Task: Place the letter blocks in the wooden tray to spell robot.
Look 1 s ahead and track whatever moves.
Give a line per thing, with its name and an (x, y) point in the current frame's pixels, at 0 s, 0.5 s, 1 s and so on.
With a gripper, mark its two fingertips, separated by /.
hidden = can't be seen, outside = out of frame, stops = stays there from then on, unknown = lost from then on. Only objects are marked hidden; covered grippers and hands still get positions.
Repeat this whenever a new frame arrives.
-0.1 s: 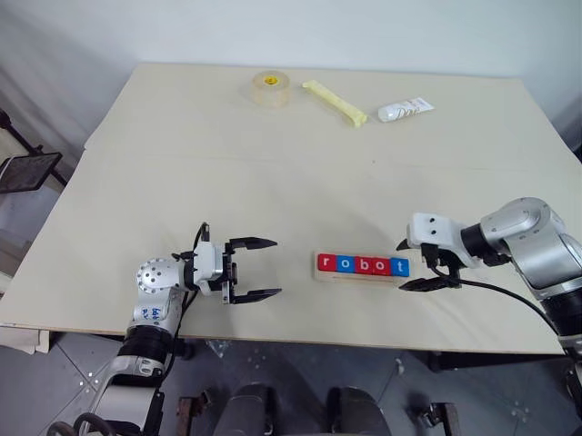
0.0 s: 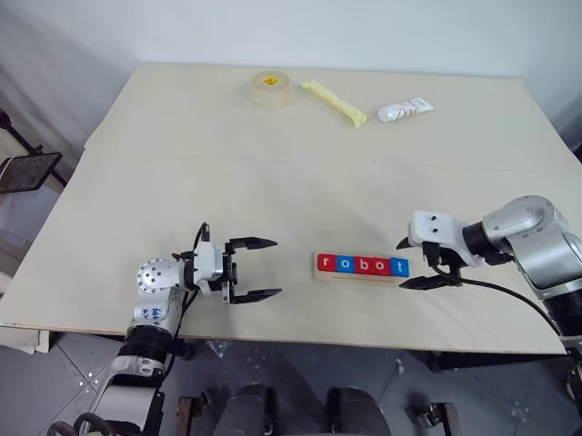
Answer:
right gripper: (396, 248)/(398, 286) (400, 254)/(401, 275) (404, 261)/(404, 263)

